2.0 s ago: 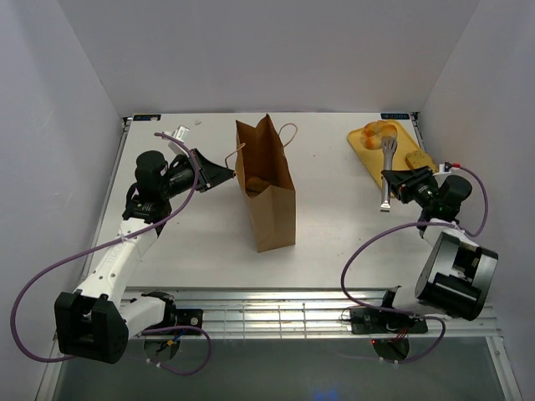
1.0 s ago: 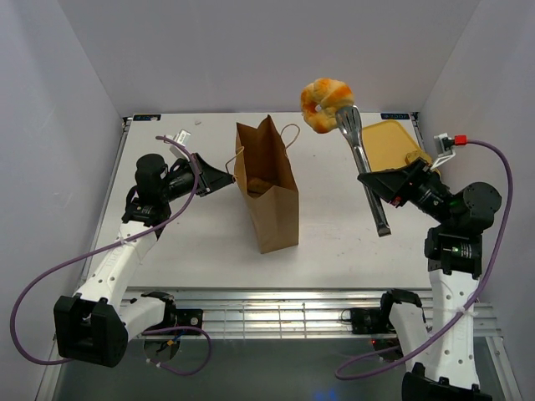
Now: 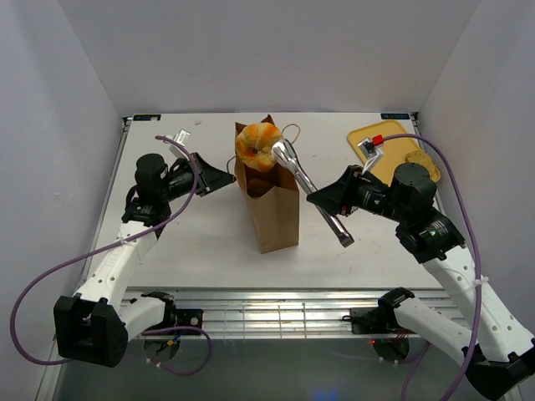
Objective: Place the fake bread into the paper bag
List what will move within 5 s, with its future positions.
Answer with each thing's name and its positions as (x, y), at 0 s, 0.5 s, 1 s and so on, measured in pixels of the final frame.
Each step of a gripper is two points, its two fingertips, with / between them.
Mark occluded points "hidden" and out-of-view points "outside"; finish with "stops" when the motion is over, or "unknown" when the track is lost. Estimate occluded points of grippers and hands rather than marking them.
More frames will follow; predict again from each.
ring-shaped bread roll: (259, 147) (266, 146) (267, 150) (272, 156) (268, 163) hidden hidden hidden hidden hidden hidden
metal tongs: (312, 191) (317, 191) (321, 195) (326, 198) (323, 197) (323, 193) (331, 142) (377, 151) (406, 178) (413, 190) (417, 191)
robot's right gripper: (308, 195)/(310, 195) (312, 195)/(315, 195) (316, 198)/(319, 197) (320, 201)/(324, 200) (315, 201)/(320, 199) (316, 196)/(323, 194) (323, 139)/(331, 138) (381, 143)/(389, 149) (401, 186)/(401, 195) (412, 184)/(409, 192) (416, 186)/(412, 197)

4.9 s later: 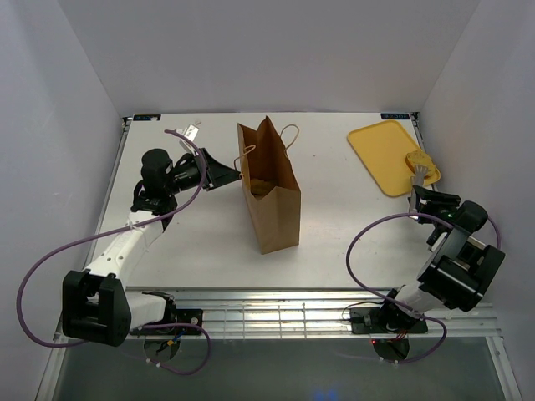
yellow bread slice: (420, 163) (420, 163) (420, 161) (420, 161) (421, 156) (404, 129) (372, 121) (354, 112) (331, 104) (306, 125) (282, 147)
metal tongs: (417, 191) (420, 189) (416, 184) (415, 185) (415, 180) (405, 168) (384, 176) (377, 176) (370, 171) (353, 181) (331, 193)
robot's right gripper: (416, 186)/(411, 197) (417, 183)/(413, 194) (415, 179)/(410, 190) (413, 182)/(411, 188) (415, 177)/(413, 182) (407, 165)/(405, 169) (376, 174)/(377, 176) (370, 180)/(372, 180) (364, 176)/(366, 175) (345, 186)/(346, 185) (316, 200)/(319, 200)

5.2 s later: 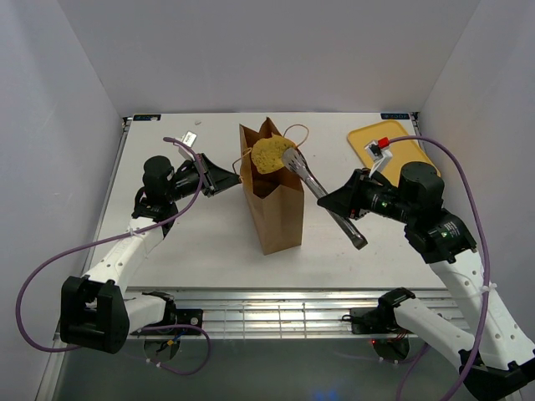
yellow bread slice: (274, 155) (278, 157) (272, 157) (268, 196) stops
metal tongs: (324, 197) (327, 199) (324, 196) (321, 195) (321, 193) (323, 181) (358, 122) (354, 166) (346, 186) stops
robot's left gripper: (243, 177)/(243, 177) (243, 177)/(243, 177) (243, 177)/(243, 177) (243, 177)/(243, 177) (239, 178)/(244, 173) (224, 152)/(235, 149) (194, 147)/(214, 143) (184, 160)/(207, 153) (187, 169)/(210, 162) (191, 172)/(213, 166) (200, 179)/(220, 172)
robot's right gripper: (318, 200)/(321, 199) (322, 202)/(325, 201) (317, 200)/(323, 199) (316, 200)/(322, 197) (315, 198)/(322, 196) (316, 188)/(323, 186) (347, 122)/(360, 120) (351, 167)/(362, 166) (338, 188)/(348, 187) (337, 191)/(352, 190) (336, 184)/(359, 183)

